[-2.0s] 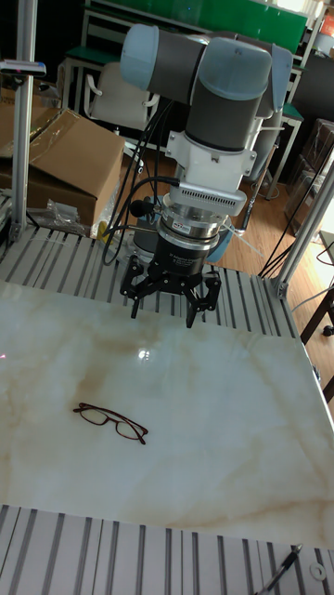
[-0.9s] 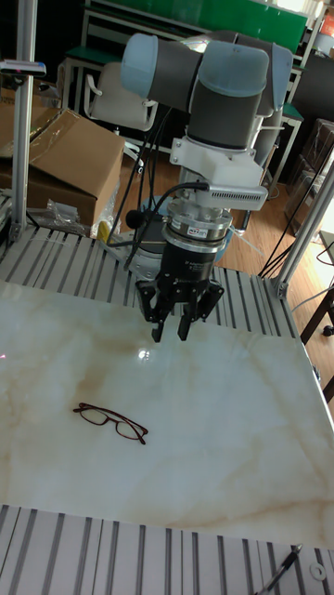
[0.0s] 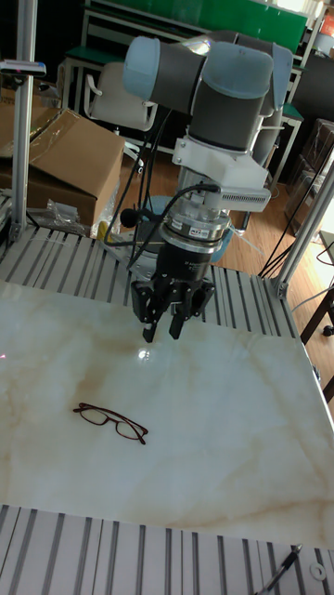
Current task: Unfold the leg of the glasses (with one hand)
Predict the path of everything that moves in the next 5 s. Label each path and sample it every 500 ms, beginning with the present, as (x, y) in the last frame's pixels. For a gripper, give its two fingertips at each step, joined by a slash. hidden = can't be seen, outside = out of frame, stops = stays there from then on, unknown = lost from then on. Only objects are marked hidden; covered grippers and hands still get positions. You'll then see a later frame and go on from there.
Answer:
black two-finger gripper: (149, 342)/(175, 338) (136, 355)/(162, 350) (124, 368)/(149, 361) (121, 387)/(145, 377) (123, 396)/(145, 382) (112, 404)/(133, 389) (105, 408)/(126, 392) (102, 410)/(121, 394) (100, 413)/(117, 397) (101, 415)/(116, 401) (102, 417)/(116, 403)

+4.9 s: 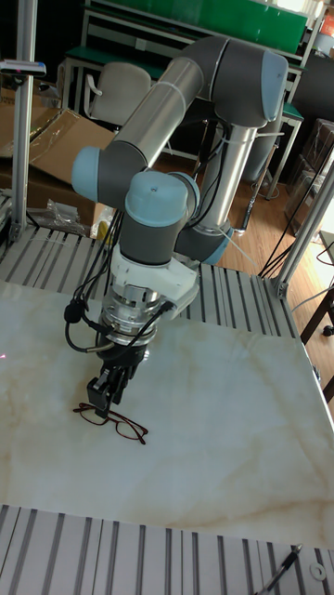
dark red eyeglasses: (111, 422) (111, 422) (111, 422) (111, 422) (111, 422) (110, 425) (110, 424) (111, 418) (115, 410) (117, 401) (120, 388)
black two-finger gripper: (101, 417)/(115, 403) (103, 417)/(117, 404) (102, 418)/(114, 406) (102, 418)/(113, 408) (104, 417)/(112, 411) (107, 417)/(111, 414) (108, 414)/(110, 412) (109, 406)/(111, 404) (112, 396)/(114, 394) (114, 384)/(116, 382) (116, 369)/(118, 367)

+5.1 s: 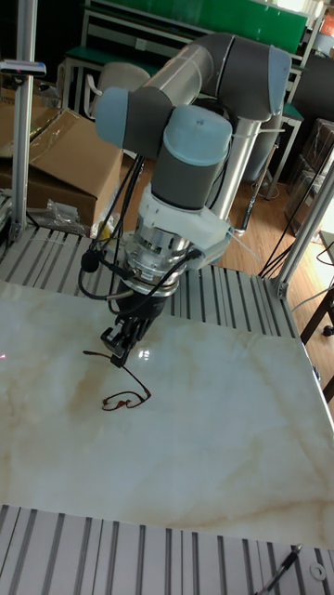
dark red eyeglasses: (120, 386) (121, 376) (121, 361) (119, 356) (109, 354) (96, 355) (83, 356) (79, 358) (76, 360) (75, 361) (75, 362)
black two-finger gripper: (116, 365)/(118, 364) (116, 352)/(119, 350) (116, 334)/(118, 332) (113, 329)/(115, 328) (104, 328)/(107, 326) (92, 329)/(94, 327) (79, 330)/(81, 328) (74, 331)/(76, 330) (72, 333)/(74, 332) (70, 335)/(72, 334) (70, 336)/(72, 334)

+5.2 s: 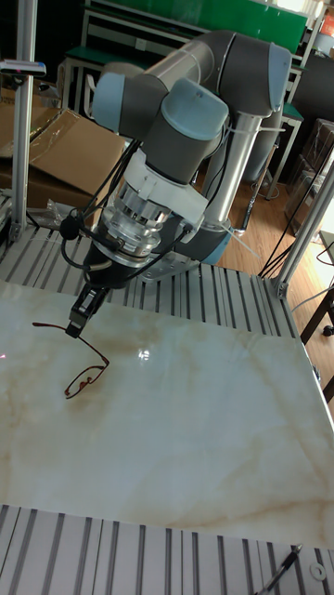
dark red eyeglasses: (75, 362) (71, 363) (67, 364) (68, 366) (85, 387) (105, 414) (101, 415) stops
black two-finger gripper: (70, 336)/(72, 335) (67, 336)/(68, 335) (64, 337)/(65, 336) (64, 339)/(65, 337) (66, 341)/(68, 337) (67, 343)/(70, 337) (69, 347)/(75, 338) (76, 352)/(83, 342) (82, 359)/(90, 349) (88, 372)/(97, 364) (93, 388)/(103, 381)

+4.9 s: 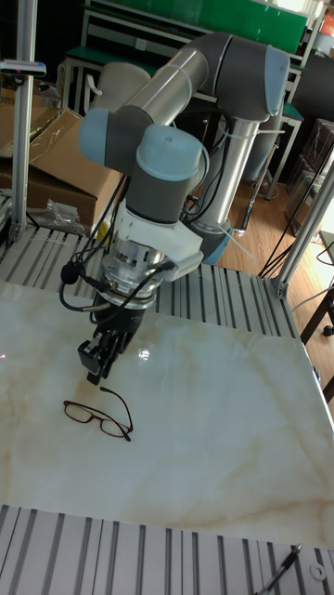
dark red eyeglasses: (101, 415) (101, 415) (101, 415) (101, 415) (101, 415) (101, 415) (101, 415) (101, 415) (102, 415) (104, 413) (110, 395)
black two-finger gripper: (93, 383)/(103, 376) (93, 405)/(105, 396) (95, 411)/(108, 402) (96, 415)/(109, 406) (97, 419)/(110, 409) (94, 420)/(108, 410) (94, 419)/(107, 408) (97, 418)/(109, 409) (101, 419)/(110, 412) (105, 416)/(108, 415) (115, 391)/(117, 390)

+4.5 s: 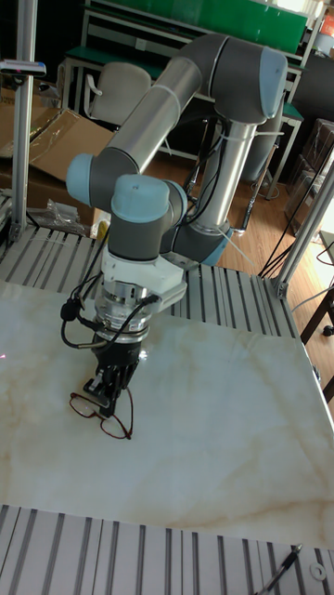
dark red eyeglasses: (104, 413) (110, 395) (117, 381) (118, 376) (118, 371) (122, 373) (131, 386) (136, 393) (138, 397) (139, 401) (138, 406)
black two-finger gripper: (105, 416)/(108, 415) (115, 391)/(117, 390) (124, 370)/(127, 368) (125, 364)/(128, 363) (126, 359)/(129, 358) (130, 362)/(133, 360) (139, 374)/(141, 372) (144, 381)/(147, 380) (147, 385)/(149, 384) (147, 389)/(149, 388) (146, 394)/(149, 392)

